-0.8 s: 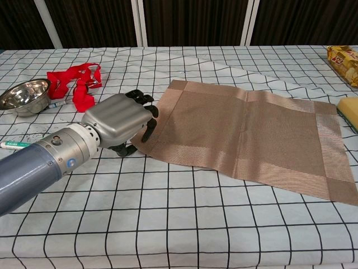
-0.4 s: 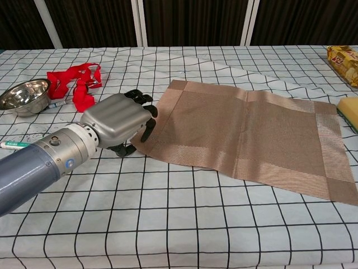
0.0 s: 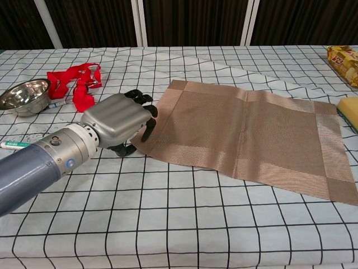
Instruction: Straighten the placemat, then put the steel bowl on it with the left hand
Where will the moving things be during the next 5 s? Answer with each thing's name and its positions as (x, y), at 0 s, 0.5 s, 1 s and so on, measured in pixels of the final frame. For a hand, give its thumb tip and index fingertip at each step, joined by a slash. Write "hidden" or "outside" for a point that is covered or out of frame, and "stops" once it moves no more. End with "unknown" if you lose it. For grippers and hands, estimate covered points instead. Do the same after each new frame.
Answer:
brown woven placemat: (246, 136) (246, 137) (239, 138) (229, 142) (209, 155) (192, 167) (198, 170) stops
left robot hand: (135, 147)/(143, 141) (136, 147)/(140, 143) (126, 142)/(130, 139) (111, 151)/(116, 149) (84, 180)/(89, 177) (62, 193)/(67, 191) (81, 222)/(86, 219) (43, 217)/(100, 142) (0, 98)/(17, 71) (0, 104)/(11, 75) (21, 116)/(34, 89)

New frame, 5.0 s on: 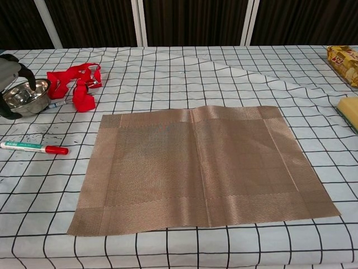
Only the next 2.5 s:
steel bowl: (25, 98) (25, 98) (41, 90) (68, 84) (131, 101) (173, 128)
left robot hand: (21, 116)/(34, 89) (27, 118)/(34, 99) (29, 109)/(32, 104) (48, 94)/(52, 89) (105, 104)/(110, 99) (144, 141)/(165, 111)

